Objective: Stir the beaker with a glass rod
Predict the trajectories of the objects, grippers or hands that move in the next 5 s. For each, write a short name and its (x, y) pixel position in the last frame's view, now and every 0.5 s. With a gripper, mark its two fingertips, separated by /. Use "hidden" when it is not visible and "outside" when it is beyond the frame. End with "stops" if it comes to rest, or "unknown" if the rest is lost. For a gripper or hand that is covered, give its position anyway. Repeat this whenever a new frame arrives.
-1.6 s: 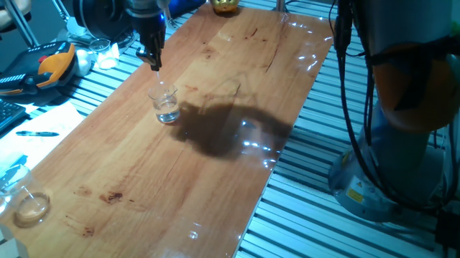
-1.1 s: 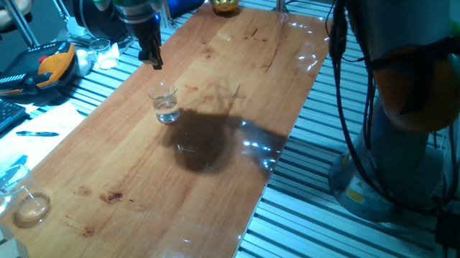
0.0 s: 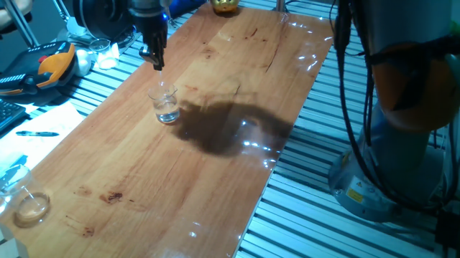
gripper: (158, 68)/(159, 65) (160, 66)/(161, 64) (158, 69)/(160, 67) (159, 67)/(161, 64) (161, 66)/(161, 63) (155, 69)/(156, 66) (152, 72)/(153, 68) (153, 73)/(154, 70) (154, 74)/(155, 71) (153, 78)/(154, 75) (150, 82)/(151, 79)

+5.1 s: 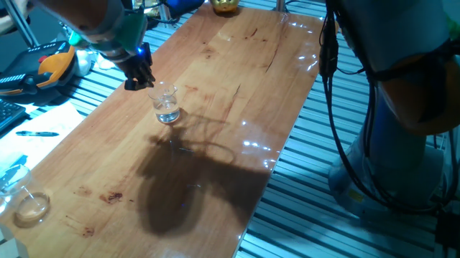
gripper: (150, 83)/(151, 79) (149, 86)/(150, 82) (149, 87)/(150, 83) (150, 88)/(151, 85) (150, 88)/(151, 85) (150, 88)/(151, 85) (149, 91)/(152, 81) (148, 88)/(151, 79) (145, 79)/(147, 76) (149, 65)/(149, 65) (158, 60)/(158, 60)

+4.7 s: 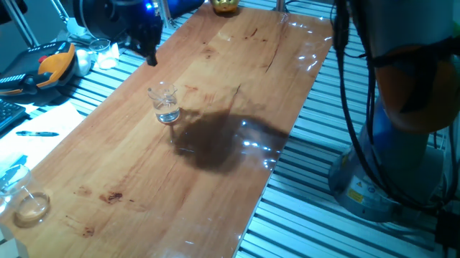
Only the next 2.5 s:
gripper: (151, 64)/(151, 64) (159, 59)/(159, 59) stops

